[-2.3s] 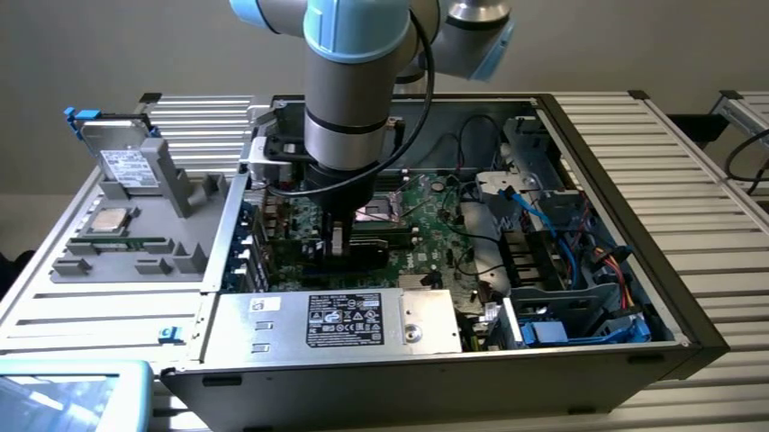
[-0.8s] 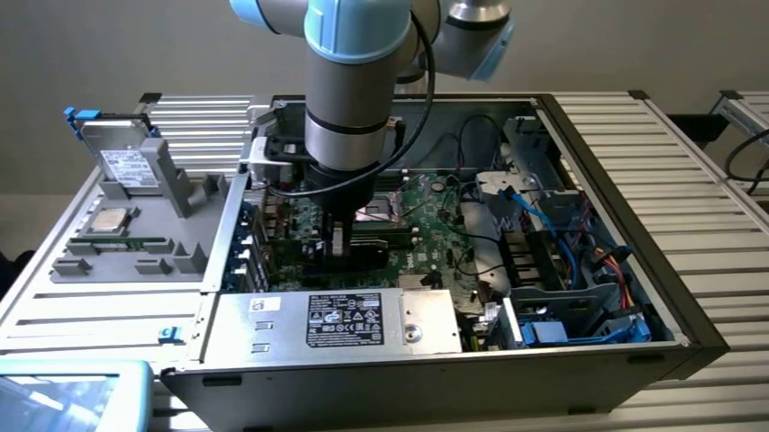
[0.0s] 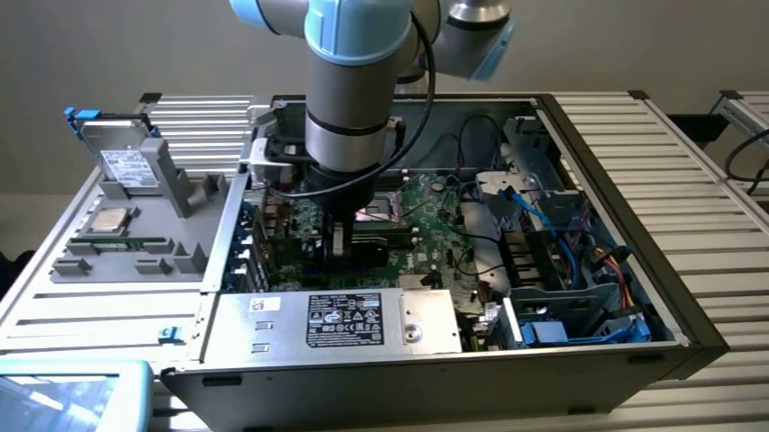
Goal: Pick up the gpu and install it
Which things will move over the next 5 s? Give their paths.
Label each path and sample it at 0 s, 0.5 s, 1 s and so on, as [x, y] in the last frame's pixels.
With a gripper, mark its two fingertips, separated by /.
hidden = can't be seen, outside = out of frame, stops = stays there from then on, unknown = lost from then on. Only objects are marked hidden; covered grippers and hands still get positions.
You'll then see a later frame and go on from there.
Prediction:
gripper: [334, 252]/[334, 270] [334, 246]/[333, 267] [333, 236]/[332, 256] [332, 229]/[332, 249] [332, 221]/[331, 242] [331, 218]/[331, 239] [331, 218]/[331, 239] [331, 219]/[331, 239] [331, 224]/[331, 234] [331, 228]/[331, 230] [334, 225]/[334, 226]

